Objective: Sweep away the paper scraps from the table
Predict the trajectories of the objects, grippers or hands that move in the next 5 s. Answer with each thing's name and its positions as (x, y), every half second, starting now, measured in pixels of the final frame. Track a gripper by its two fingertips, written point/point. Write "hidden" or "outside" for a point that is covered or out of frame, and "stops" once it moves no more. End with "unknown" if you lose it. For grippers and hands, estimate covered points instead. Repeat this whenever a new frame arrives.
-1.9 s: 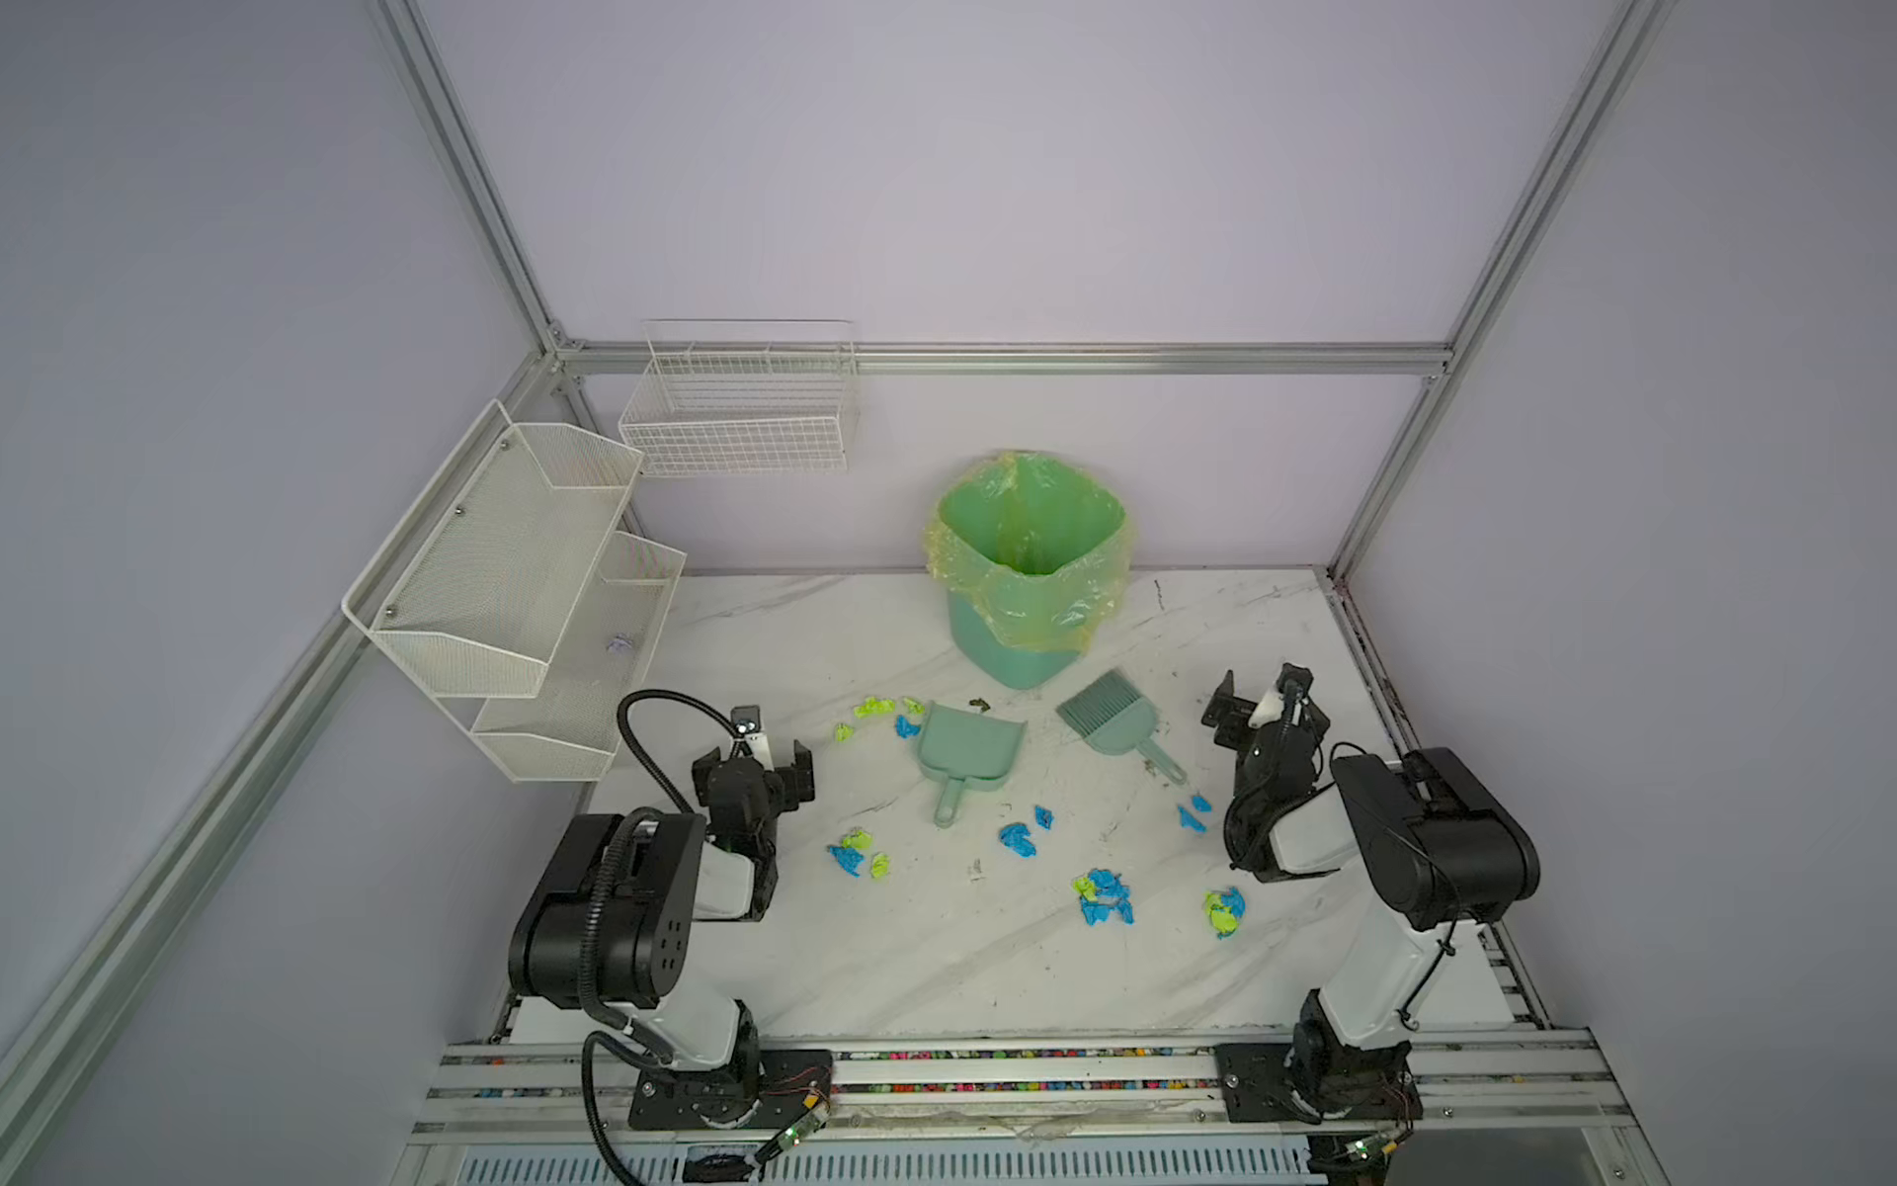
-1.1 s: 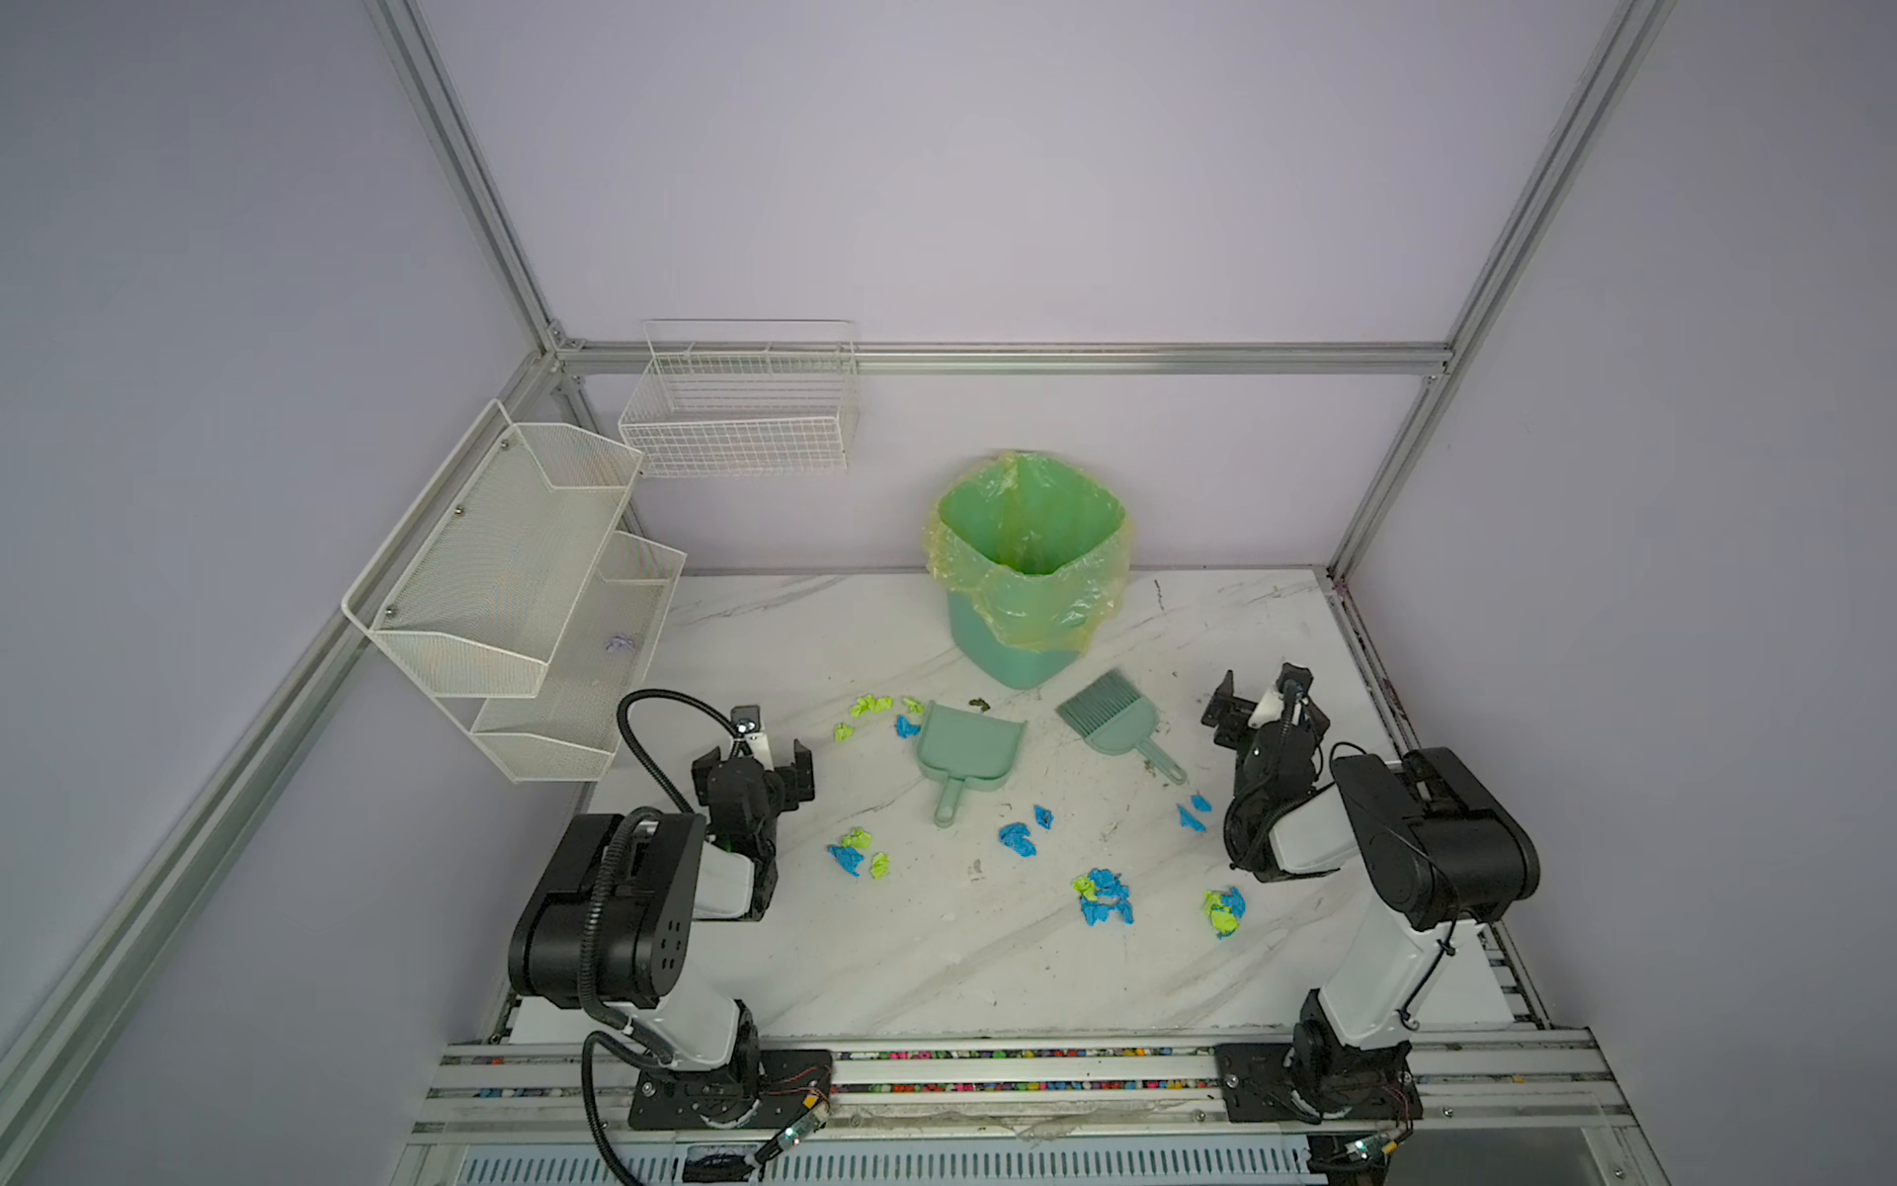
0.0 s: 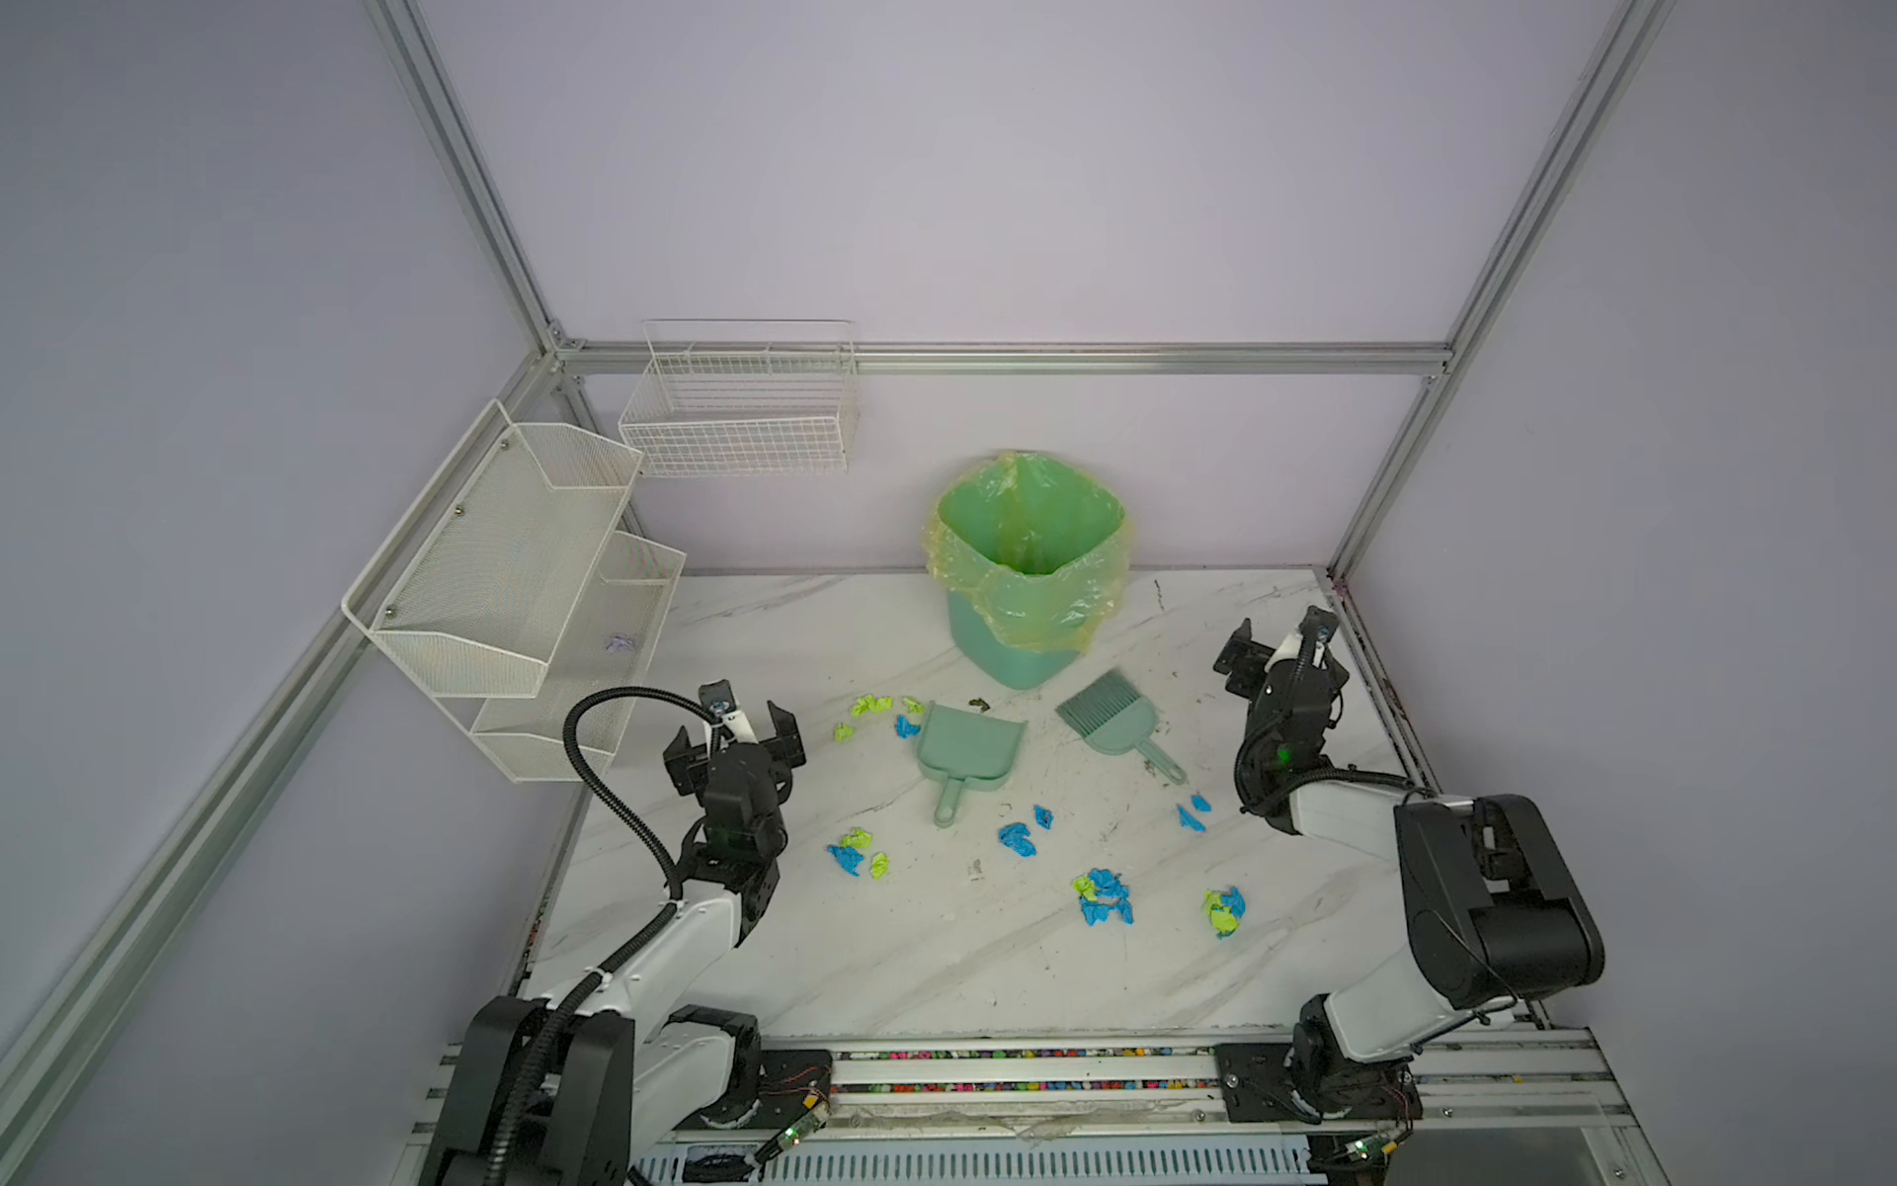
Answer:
robot's left gripper: (687, 726)/(766, 703) (780, 679)/(859, 651) (962, 652)/(1038, 638) (1041, 671)/(1113, 662) (1054, 690)/(1122, 678) (1046, 698)/(1108, 679) (1057, 713)/(1101, 697) (1060, 717)/(1100, 703) (1054, 726)/(1092, 714) (1062, 718)/(1092, 709) (1075, 716)/(1076, 715)
robot's right gripper: (1246, 622)/(1316, 648) (1246, 612)/(1315, 643) (1238, 631)/(1306, 663) (1246, 648)/(1312, 682) stops

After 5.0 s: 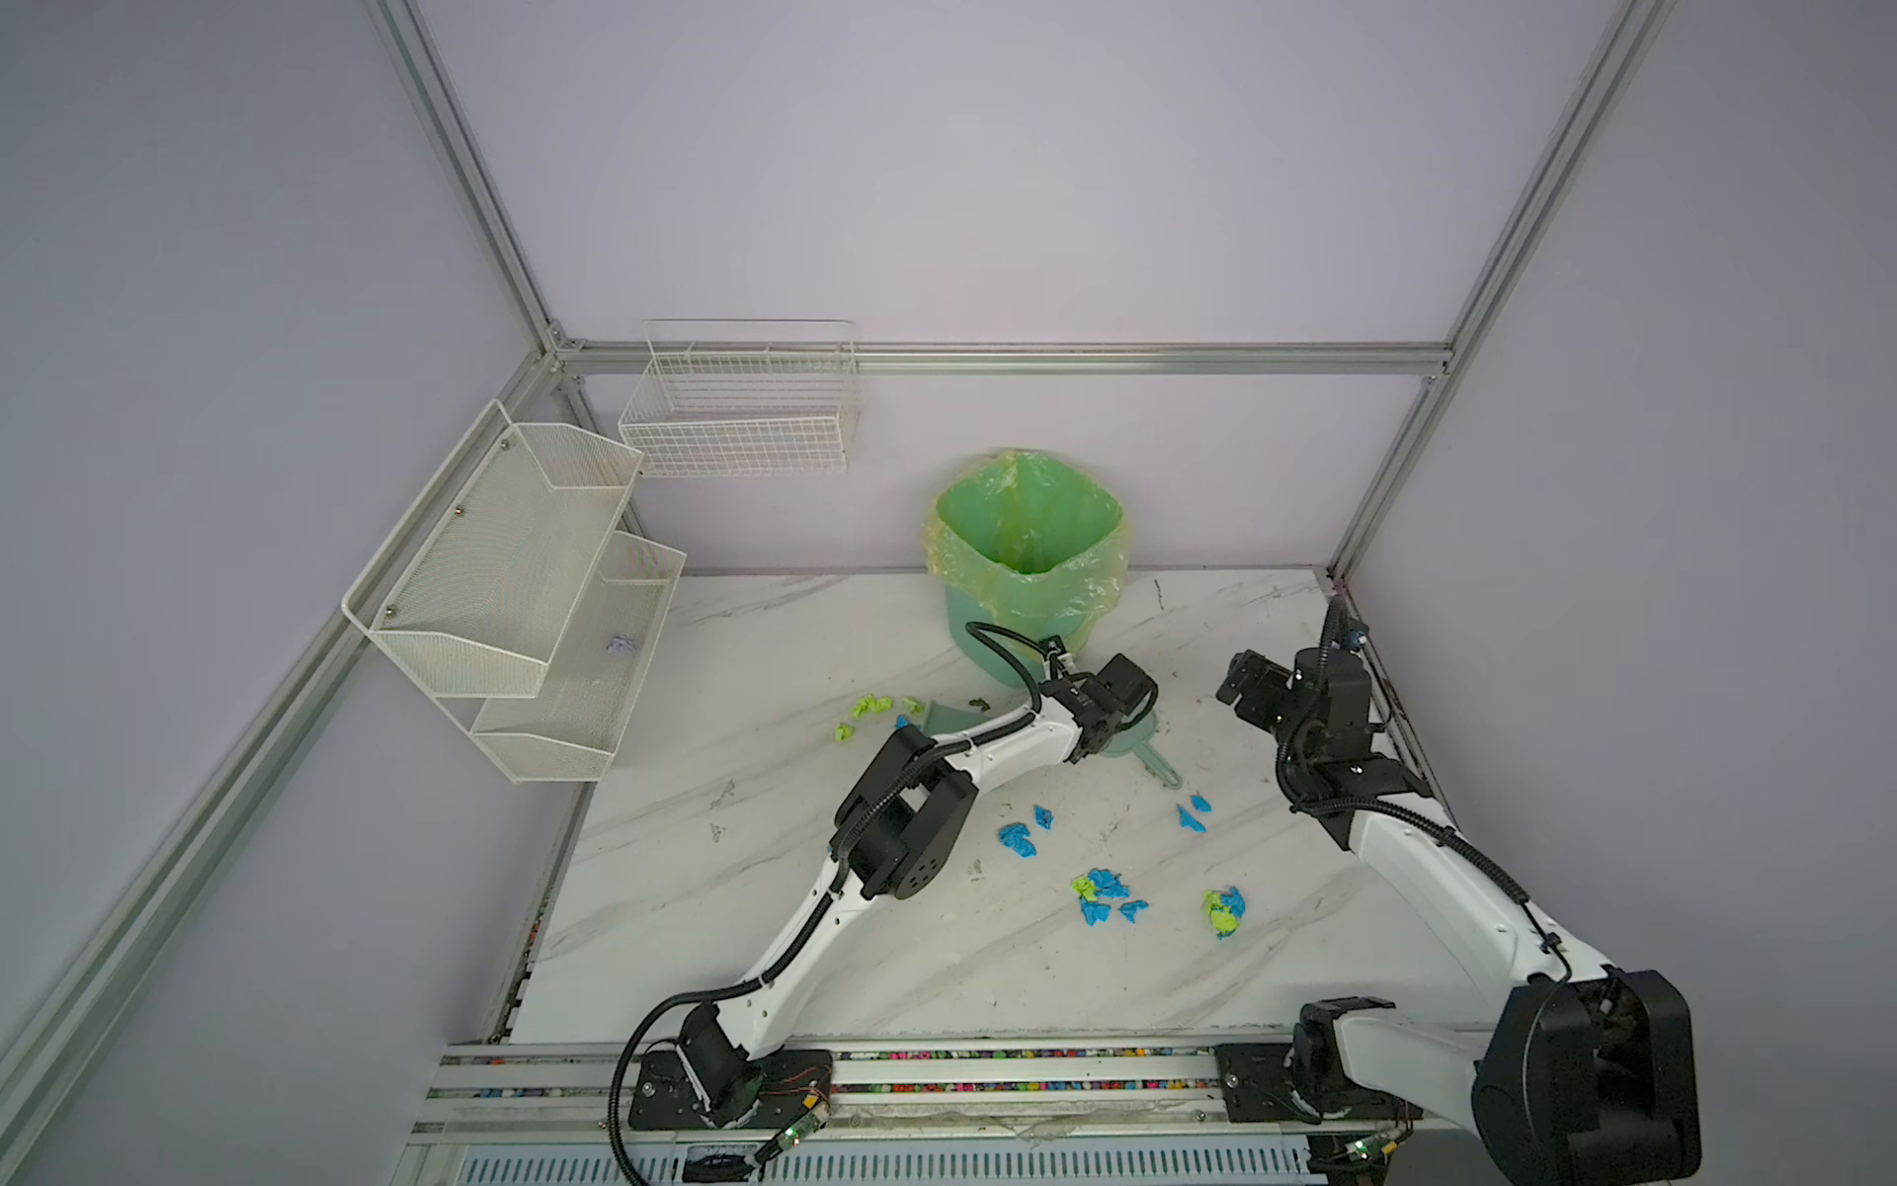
green hand brush: (1120, 723) (1129, 729) (1146, 691) (1147, 666) (1145, 655) (1148, 650) (1152, 645) stops
robot's left gripper: (1075, 716)/(1076, 715) (1086, 708)/(1087, 708) (1129, 645)/(1130, 644) (1134, 622)/(1135, 622) (1135, 601)/(1137, 601) (1137, 589)/(1138, 588) (1135, 582)/(1136, 582) (1138, 583)/(1139, 582) (1144, 586)/(1145, 586) (1144, 586)/(1145, 586) (1125, 591)/(1139, 586)
robot's right gripper: (1237, 658)/(1302, 691) (1234, 654)/(1296, 689) (1207, 676)/(1261, 711) (1191, 698)/(1231, 738) (1179, 717)/(1190, 765) (1189, 701)/(1176, 746) (1198, 691)/(1172, 731) (1184, 693)/(1159, 729) (1181, 686)/(1160, 713) (1183, 683)/(1169, 700) (1191, 676)/(1187, 680)

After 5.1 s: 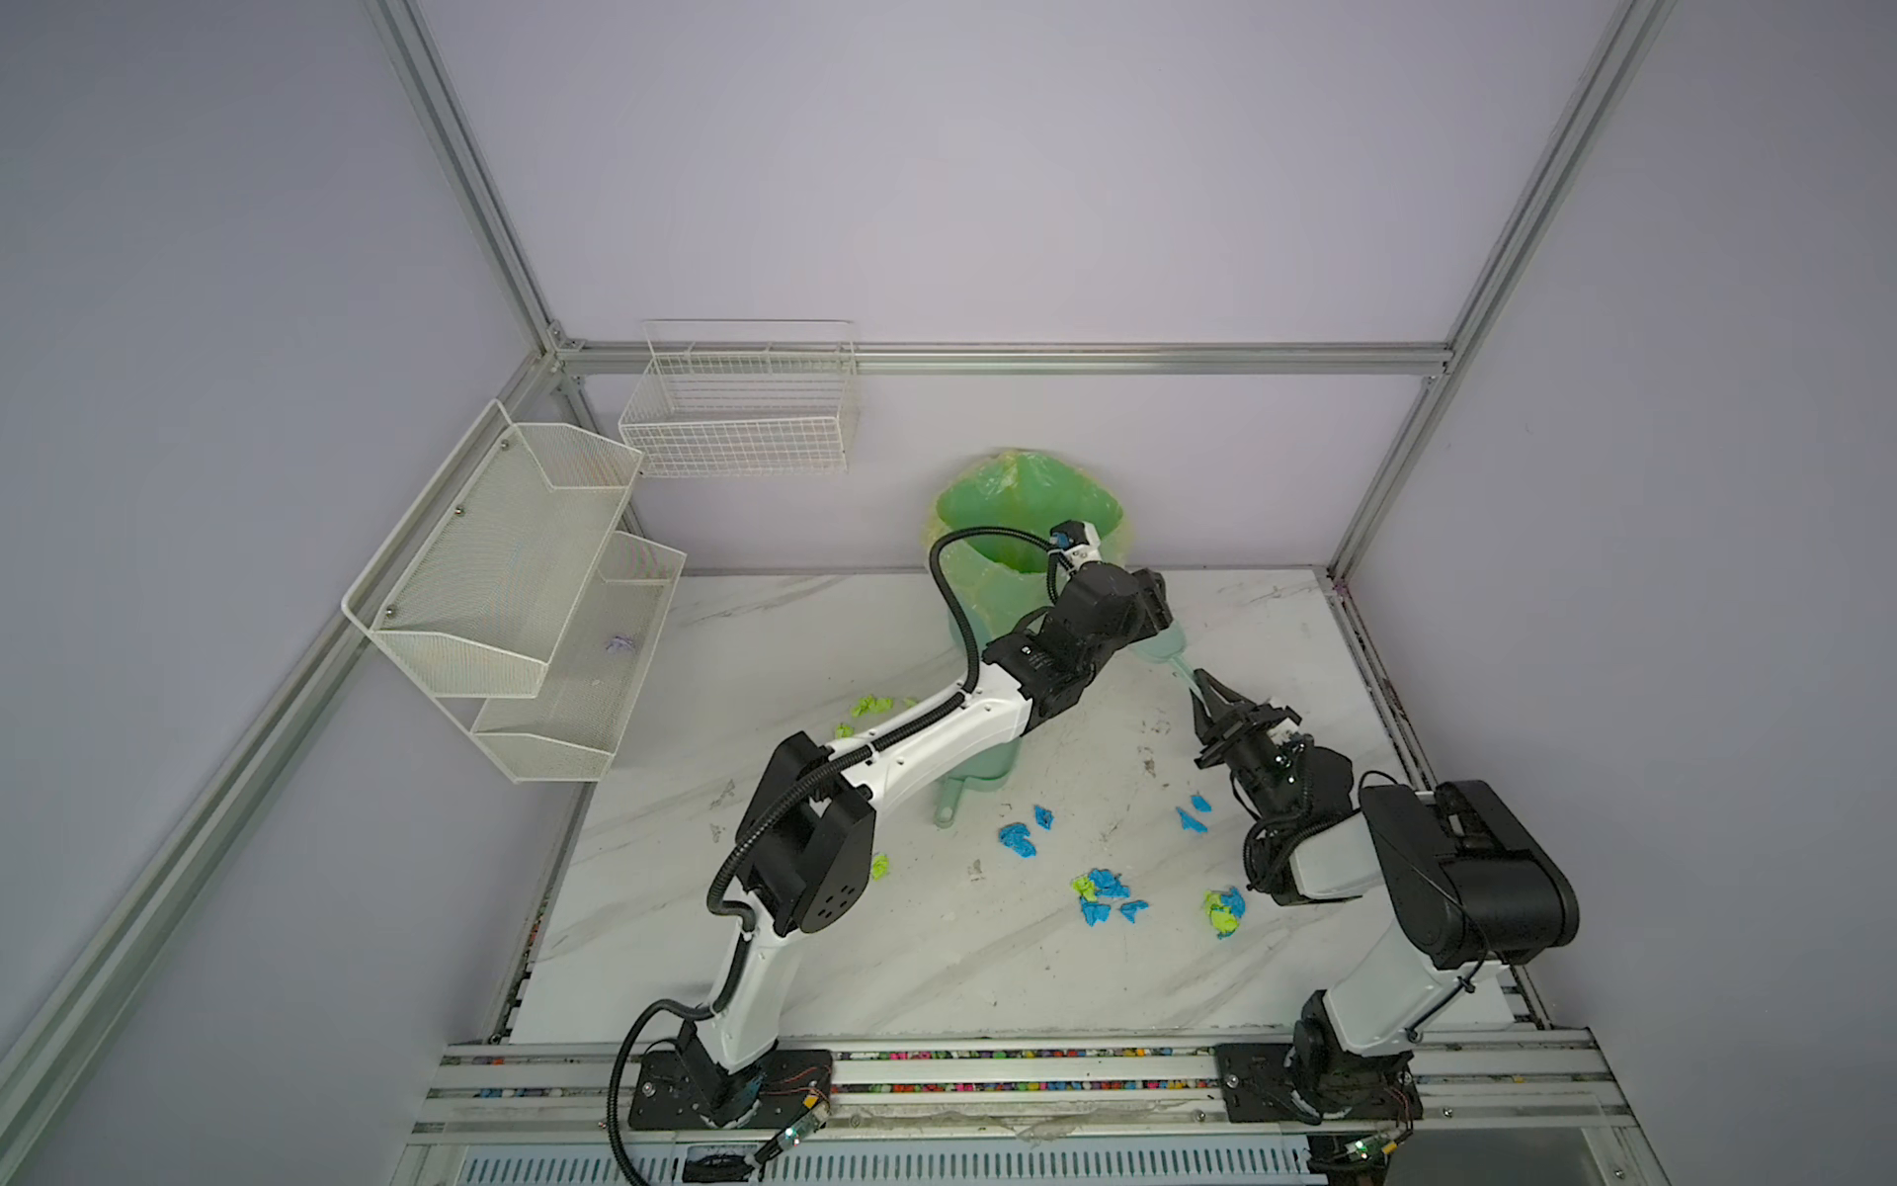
green hand brush: (1159, 635) (1200, 619) (1197, 617) (1193, 617) (1189, 619) (1182, 620) (1176, 620) (1174, 618) (1192, 619) (1210, 626) (1257, 638)
robot's left gripper: (1113, 595)/(1163, 577) (1102, 584)/(1171, 561) (1155, 666)/(1213, 646) (1168, 666)/(1221, 643) (1190, 645)/(1202, 638) (1183, 639)/(1186, 637) (1173, 639)/(1176, 636) (1170, 636)/(1174, 634) (1135, 639)/(1186, 608) (1111, 686)/(1175, 673) (909, 778)/(990, 772)
robot's right gripper: (1195, 675)/(1191, 679) (1243, 675)/(1239, 678) (1250, 669)/(1246, 673) (1246, 674)/(1242, 677) (1240, 676)/(1235, 679) (1229, 662)/(1208, 682) (1214, 677)/(1202, 691) (1209, 684)/(1204, 690) (1223, 677)/(1220, 681) (1249, 689)/(1245, 693) (1288, 669)/(1289, 673)

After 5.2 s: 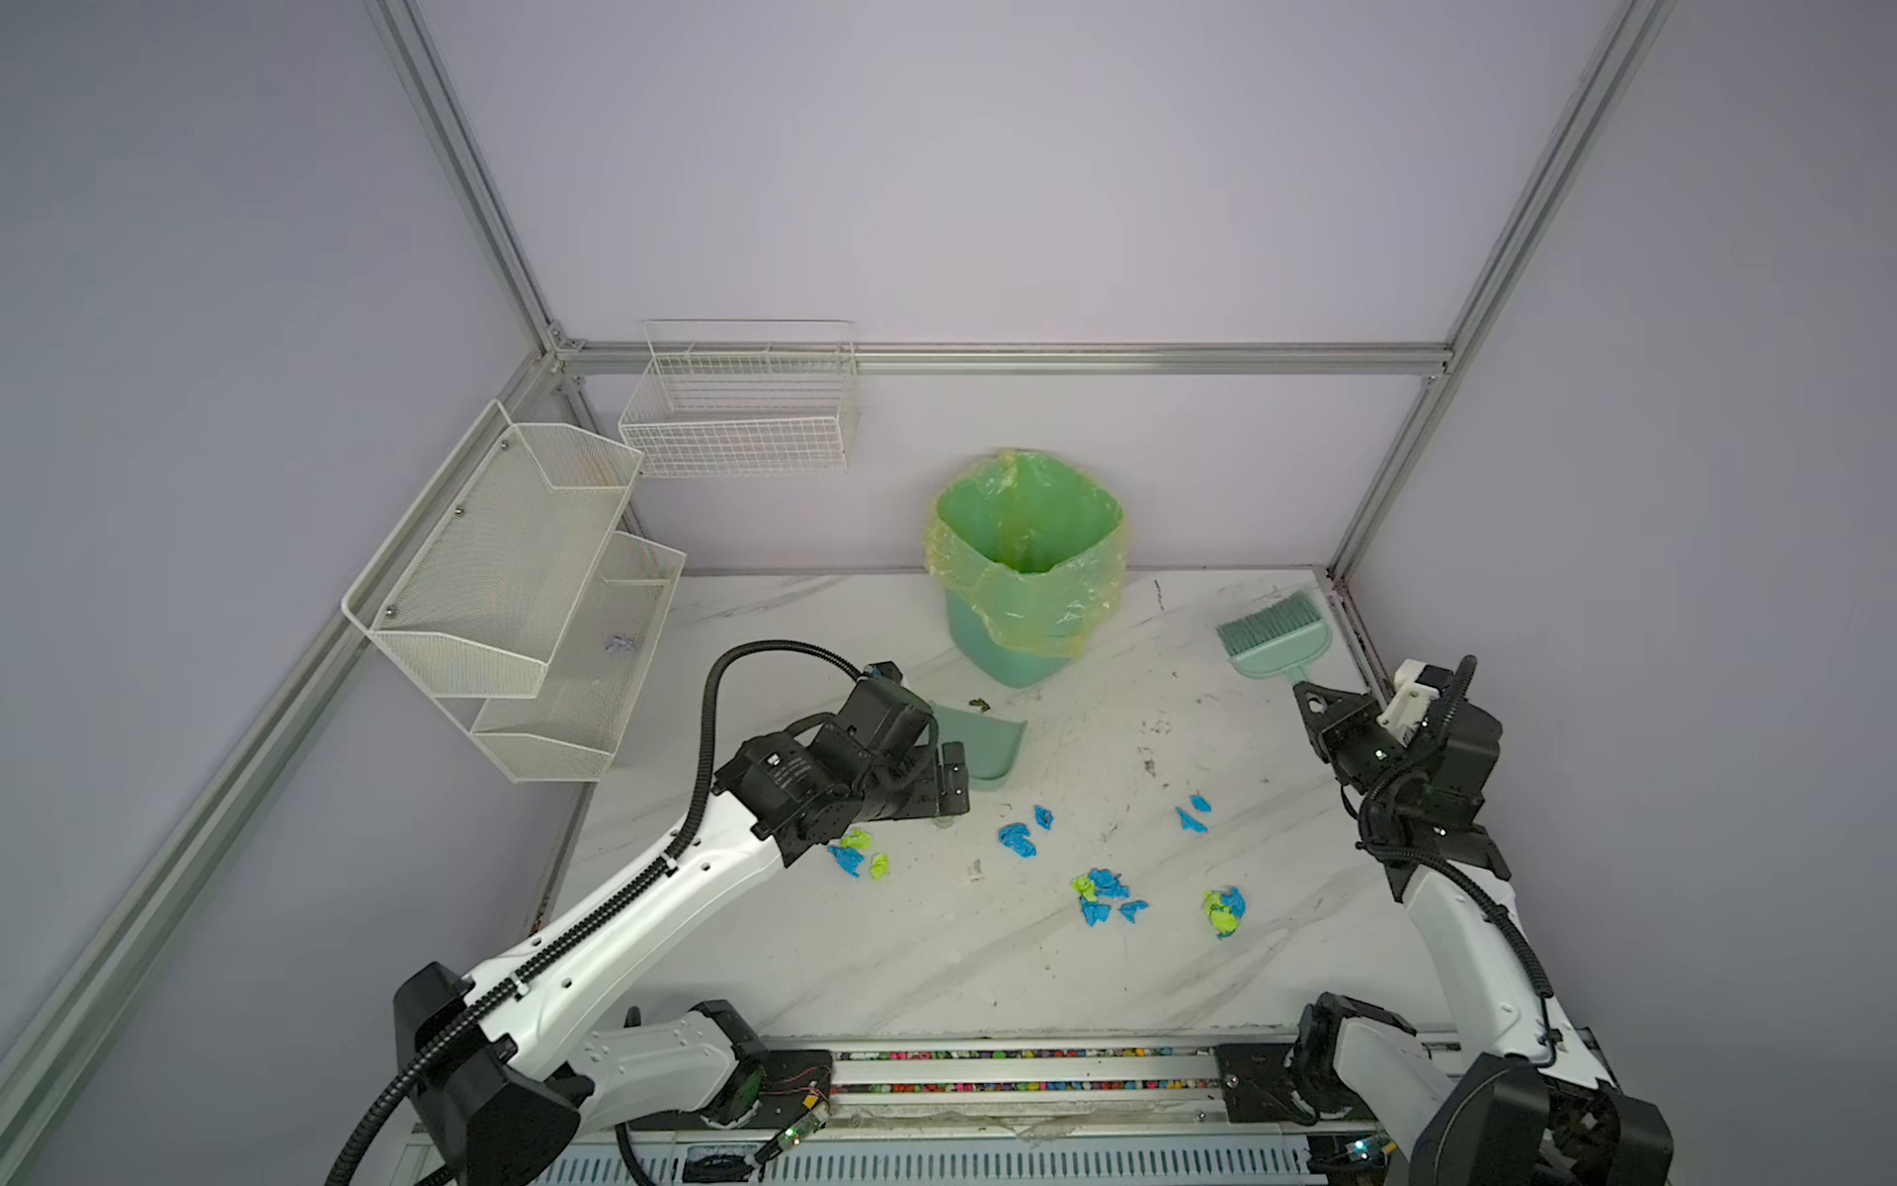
green hand brush: (1277, 643) (1334, 643) (1272, 652) (1248, 708) (1245, 709) (1240, 704) (1237, 703) (1236, 703) (1232, 703) (1216, 713) (1191, 729)
robot's left gripper: (884, 782)/(965, 776) (881, 801)/(947, 805) (886, 794)/(950, 798) (892, 790)/(944, 793) (903, 805)/(942, 807) (904, 811)/(939, 816) (920, 811)/(946, 815) (929, 820)/(947, 824) (945, 812)/(947, 812) (931, 815)/(932, 816) (911, 847)/(912, 847)
robot's right gripper: (1300, 686)/(1302, 691) (1339, 681)/(1344, 686) (1283, 679)/(1290, 682) (1268, 729)/(1277, 731) (1262, 729)/(1270, 731) (1262, 727)/(1271, 729) (1261, 727)/(1270, 729) (1258, 727)/(1267, 729) (1255, 726)/(1263, 728) (1244, 733)/(1253, 735) (1214, 749)/(1222, 749)

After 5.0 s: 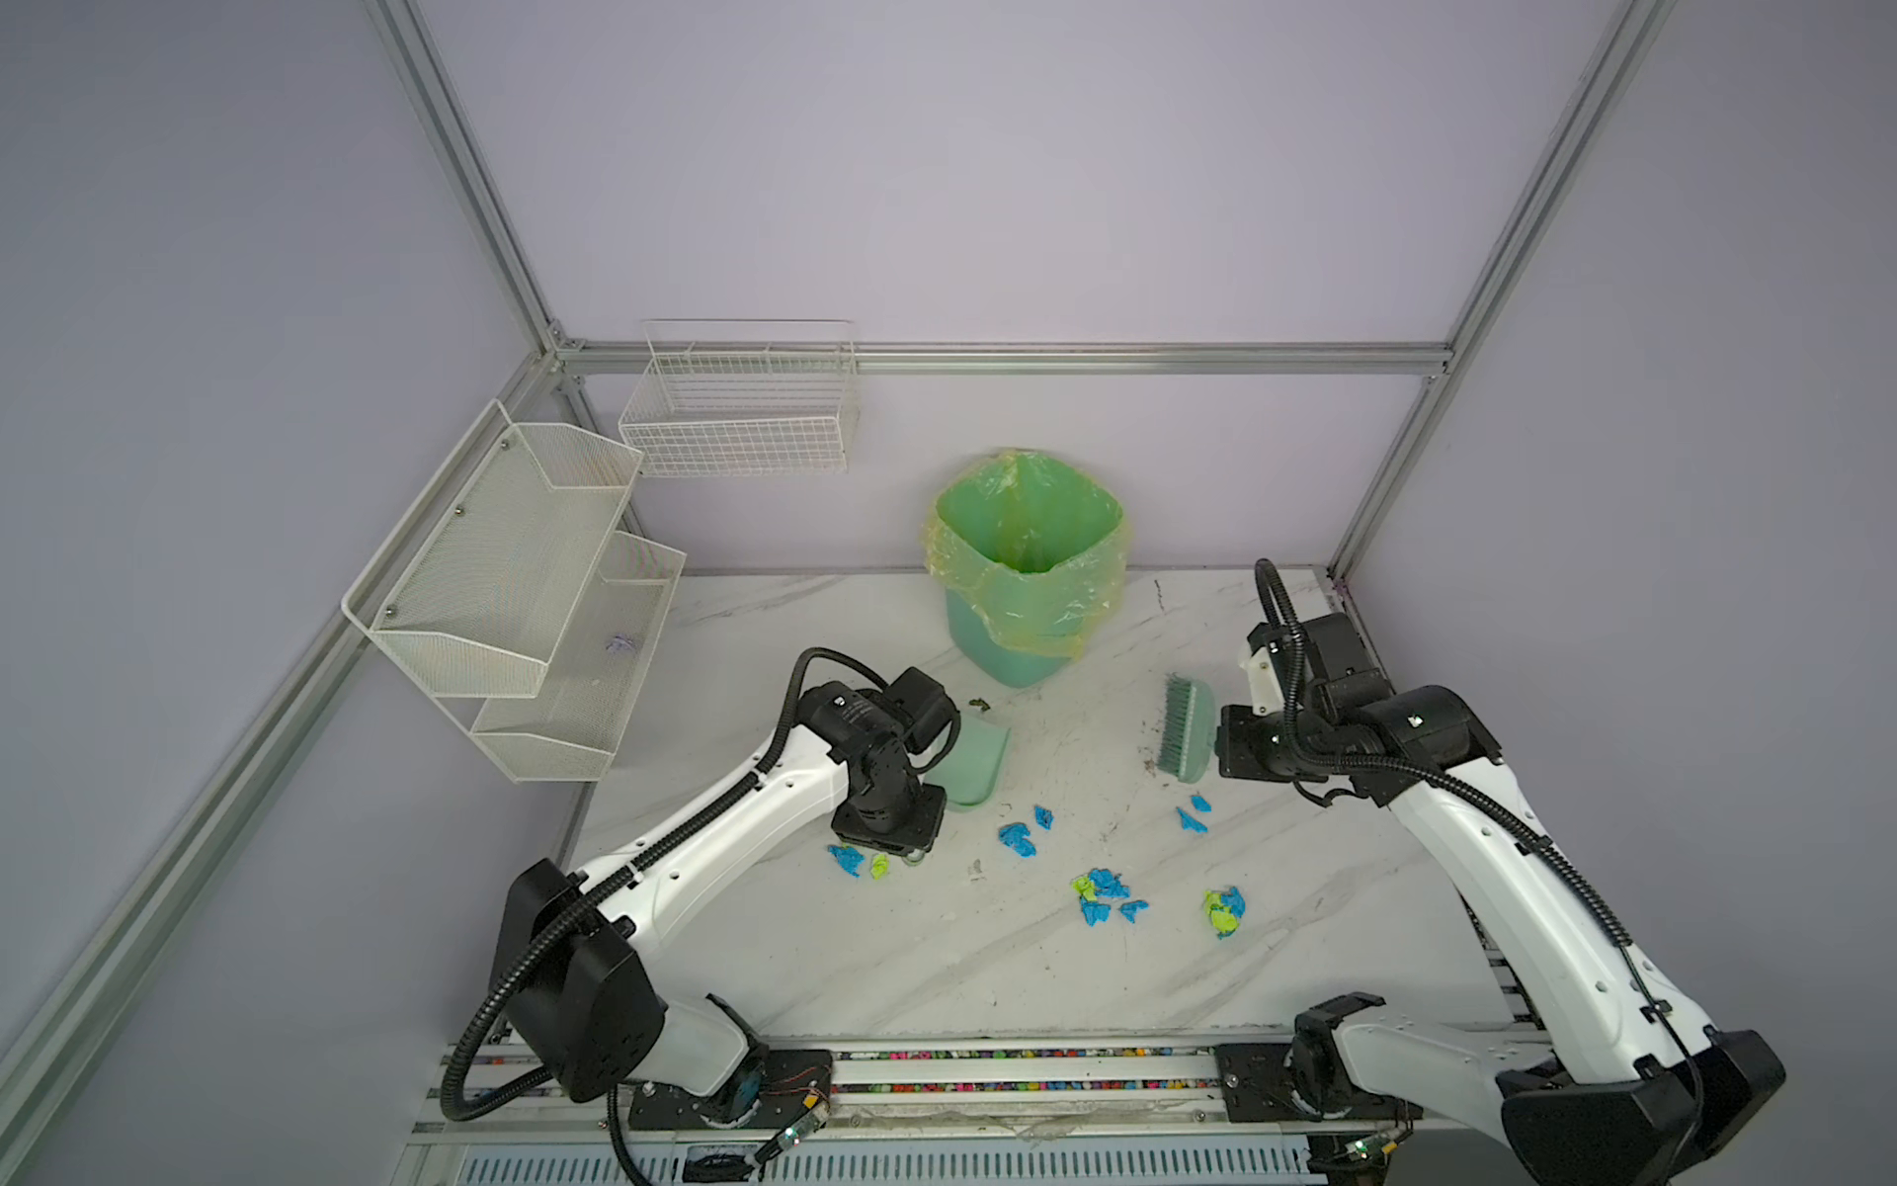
green hand brush: (1192, 729) (1141, 746) (1110, 750) (1085, 761) (1068, 783) (1045, 786) (1021, 788) (1010, 774) (997, 785) (1012, 783) (1096, 711)
green dustpan: (952, 759) (951, 838) (953, 881) (961, 891) (967, 887) (969, 888) (972, 889) (972, 889) (974, 887) (972, 873) (956, 817)
blue paper scrap: (1017, 839) (1017, 839) (1017, 839) (1017, 839) (1013, 838) (994, 847) (976, 855) (970, 859) hidden hidden (948, 826)
small blue paper scrap: (1043, 815) (1043, 815) (1043, 815) (1043, 815) (1041, 819) (1027, 839) (1013, 859) (1011, 863) (992, 872) (968, 875) (962, 831)
robot's left gripper: (911, 847)/(912, 847) (898, 937)/(899, 937) (901, 969)/(902, 969) (909, 970)/(910, 970) (920, 969)/(921, 969) (919, 971)/(921, 972) (918, 971)/(919, 971) (918, 970)/(919, 971) (918, 970)/(920, 971) (921, 954)/(922, 954) (911, 896)/(912, 896)
robot's right gripper: (1214, 749)/(1222, 749) (1161, 762)/(1169, 762) (1129, 766)/(1137, 766) (1108, 775)/(1116, 774) (1088, 803)/(1095, 801) (1044, 819)/(1051, 817) (1043, 810)/(1050, 808) (1023, 780)/(1031, 778) (1018, 824)/(1025, 821) (1037, 809)/(1044, 807) (1124, 734)/(1132, 734)

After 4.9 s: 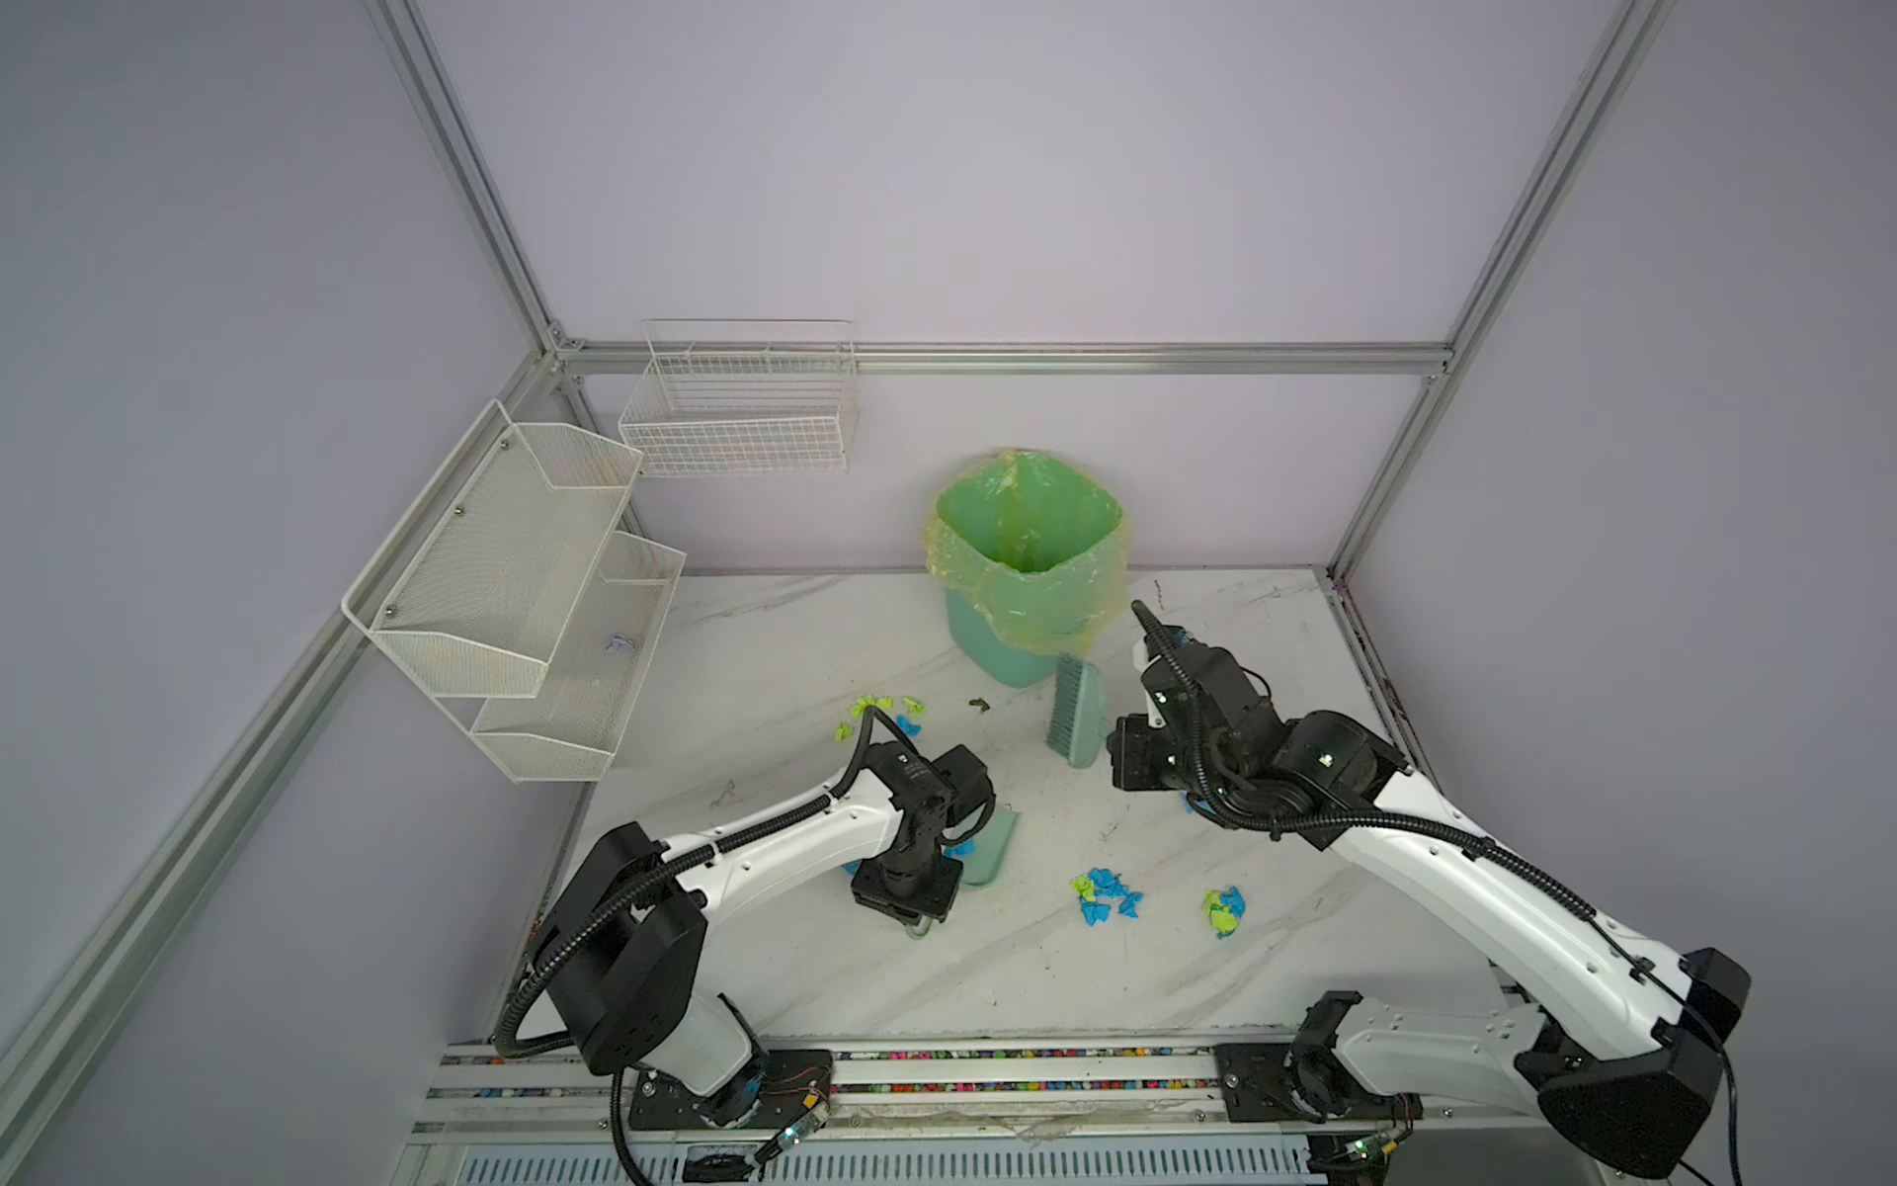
green hand brush: (1082, 718) (1128, 700) (1141, 724) (1141, 728) (1138, 738) (1140, 736) (1145, 731) (1147, 728) (1147, 726) (1154, 724) (1167, 719)
green dustpan: (963, 845) (938, 733) (931, 594) (928, 515) (918, 471) (982, 455) (1024, 458) (1019, 467) (999, 439) (982, 493) (977, 637)
blue paper scrap: (952, 848) (938, 756) (932, 612) (939, 540) (942, 501) (981, 498) hidden hidden hidden hidden hidden
small blue paper scrap: (963, 851) (959, 765) (952, 617) (957, 539) (958, 498) (990, 498) hidden hidden hidden hidden hidden
robot's left gripper: (913, 920)/(914, 920) (889, 822)/(890, 822) (897, 674)/(899, 674) (907, 607)/(909, 607) (910, 560)/(912, 560) (941, 549)/(942, 550) (969, 502)/(969, 503) (952, 499)/(953, 500) (953, 500)/(954, 501) (913, 573)/(915, 574) (903, 724)/(905, 725)
robot's right gripper: (1109, 744)/(1117, 744) (1155, 727)/(1163, 728) (1163, 753)/(1171, 754) (1164, 757)/(1172, 757) (1160, 764)/(1168, 764) (1165, 762)/(1172, 762) (1169, 760)/(1177, 761) (1172, 758)/(1180, 758) (1172, 758)/(1180, 758) (1182, 751)/(1190, 751) (1193, 749)/(1202, 750)

